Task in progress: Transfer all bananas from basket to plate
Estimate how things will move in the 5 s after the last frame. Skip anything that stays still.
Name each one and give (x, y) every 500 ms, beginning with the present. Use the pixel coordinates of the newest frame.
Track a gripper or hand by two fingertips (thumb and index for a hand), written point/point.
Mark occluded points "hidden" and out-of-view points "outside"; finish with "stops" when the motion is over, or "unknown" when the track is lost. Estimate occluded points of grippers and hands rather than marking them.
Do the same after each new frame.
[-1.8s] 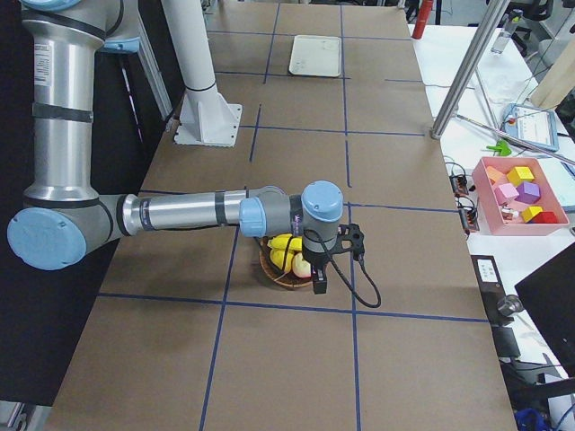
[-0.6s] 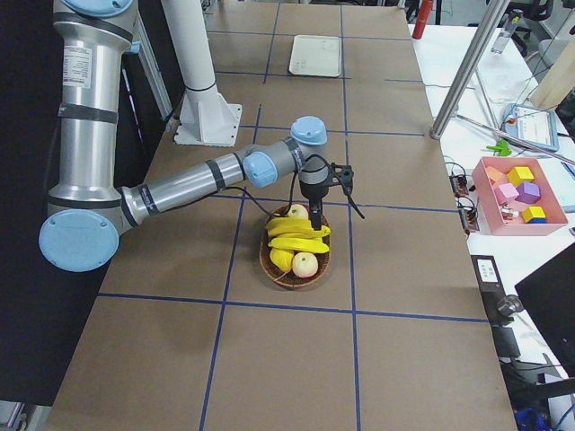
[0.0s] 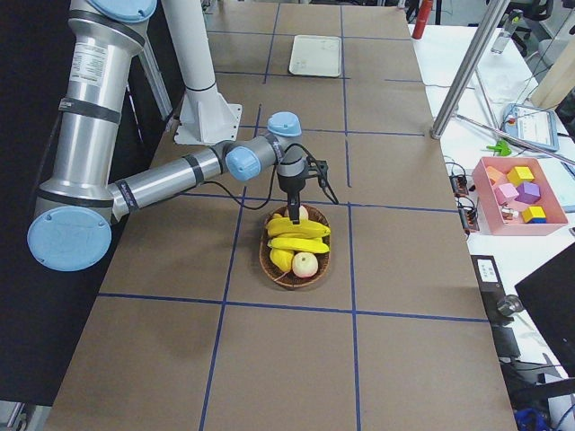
yellow banana: (298, 227) (298, 227) (298, 227) (298, 227) (297, 226) (298, 214) (306, 190) (321, 157) (327, 130) (334, 112) (342, 94)
robot's left gripper: outside/(316, 0) outside/(316, 1) outside/(316, 1) outside/(316, 1) outside/(316, 1) outside/(316, 1) outside outside outside outside/(344, 2) (345, 19)/(346, 20)
robot's right gripper: (297, 203)/(297, 223) (286, 214)/(286, 231) (281, 222)/(281, 236) (280, 226)/(280, 239) (280, 226)/(281, 234) (280, 217)/(281, 225) (290, 188)/(293, 196) (309, 158)/(312, 166) (312, 121)/(314, 128) (320, 109)/(321, 117) (325, 96)/(325, 104)

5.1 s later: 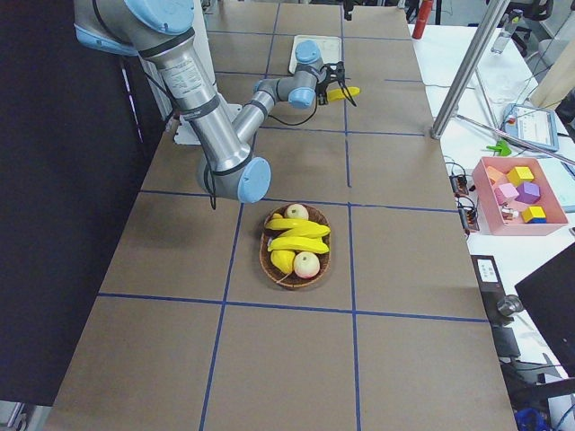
yellow banana: (342, 92) (341, 84) (340, 75) (339, 66) (338, 63) (338, 60) (338, 60) (340, 57) (343, 52) (340, 48) (332, 44)
robot's left gripper: (345, 19)/(347, 21) (347, 29)/(352, 28) (344, 48)/(350, 47) (342, 55)/(347, 54) (338, 64)/(343, 63) (337, 68)/(339, 68) (337, 68)/(339, 68) (338, 68)/(339, 68) (342, 63)/(344, 63) (343, 52)/(345, 53) (331, 44)/(333, 45)
robot's right gripper: (325, 95)/(326, 103) (328, 81)/(328, 90) (325, 72)/(326, 80) (322, 66)/(322, 74) (321, 63)/(322, 71) (321, 61)/(321, 70) (321, 59)/(321, 68) (320, 51)/(322, 71) (323, 57)/(324, 78) (332, 89)/(331, 109) (335, 111)/(336, 129)

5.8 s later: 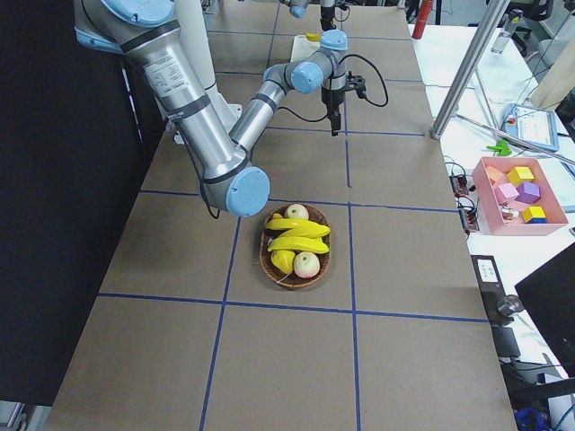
robot's left gripper: (325, 39)/(328, 41) (325, 39)/(328, 41) (327, 27)/(334, 31) (335, 21)/(342, 23) stops
robot's right gripper: (330, 118)/(335, 134) (330, 119)/(334, 135) (331, 120)/(335, 136) (322, 137)/(328, 154) (309, 165)/(316, 183) (299, 197)/(303, 215) (298, 223)/(300, 242) (292, 227)/(293, 246) (286, 235)/(288, 254) (286, 240)/(287, 257) (285, 243)/(287, 259)

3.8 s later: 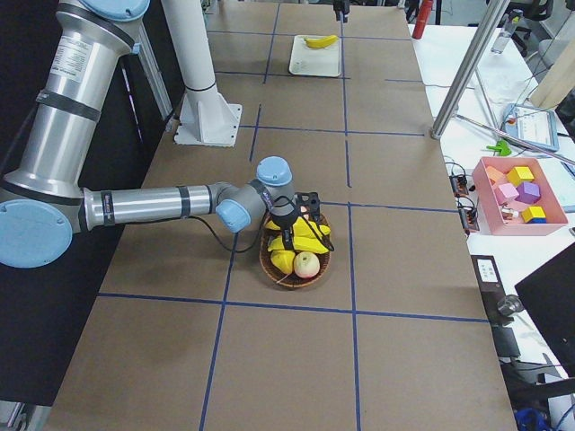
yellow banana: (298, 244) (298, 245) (298, 245) (300, 244) (308, 236) (317, 229) (326, 216) (341, 155) (342, 117) (345, 98) (349, 82)
robot's left gripper: (337, 21)/(343, 23) (337, 21)/(344, 23) (337, 21)/(344, 23) (337, 21)/(344, 23) (337, 21)/(344, 24) (338, 22)/(345, 24) (341, 21)/(347, 23) (345, 25)/(348, 26) (349, 37)/(356, 36) (352, 46)/(364, 43) (350, 58)/(363, 54)
robot's right gripper: (287, 233)/(289, 251) (286, 238)/(287, 256) (286, 242)/(287, 258) (285, 244)/(286, 259) (286, 247)/(287, 256) (295, 241)/(298, 250) (316, 209)/(319, 219) (328, 161)/(332, 170) (329, 122)/(333, 130) (330, 96)/(332, 103) (335, 78)/(336, 86)

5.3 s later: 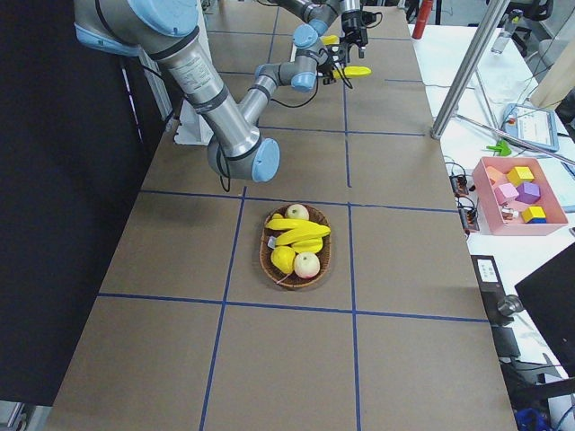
yellow banana: (351, 72) (349, 70) (348, 67) (347, 65) (346, 63) (345, 61) (338, 55) (330, 49) (326, 46) stops
robot's left gripper: (347, 64)/(360, 60) (343, 72)/(355, 68) (345, 75)/(352, 73) (346, 76)/(351, 74) (346, 75)/(351, 74) (347, 69)/(352, 68) (344, 58)/(348, 58) (332, 51)/(335, 52) (327, 48)/(330, 51) (328, 44)/(332, 46) (330, 35)/(336, 40)
robot's right gripper: (333, 72)/(333, 80) (331, 68)/(331, 76) (331, 68)/(331, 75) (331, 65)/(331, 75) (330, 55)/(330, 76) (332, 71)/(331, 92) (330, 95)/(330, 114) (324, 115)/(326, 133) stops

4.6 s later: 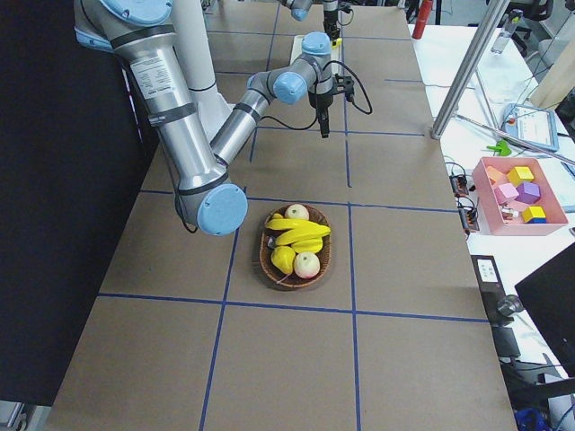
yellow banana: (293, 224) (293, 224) (293, 224) (293, 224) (293, 224) (293, 224) (293, 222) (295, 219) (296, 215) (300, 206) (309, 181)
red block: hidden hidden hidden hidden hidden (545, 218) (536, 210) (531, 206) stops
human hand: outside outside outside outside outside (554, 213)/(538, 214) (546, 207)/(530, 206) (541, 203)/(525, 200) (539, 200)/(524, 196) (539, 193)/(527, 189) (538, 188)/(529, 183)
robot's left gripper: (329, 42)/(332, 45) (330, 32)/(338, 36) (337, 27)/(344, 30) stops
robot's right gripper: (322, 118)/(325, 136) (323, 119)/(325, 138) (310, 142)/(315, 160) (295, 174)/(299, 195) (294, 198)/(292, 219) (293, 210)/(290, 230) (288, 213)/(286, 232) (288, 217)/(287, 227) (288, 212)/(287, 222) (292, 210)/(292, 221) (303, 183)/(304, 194)

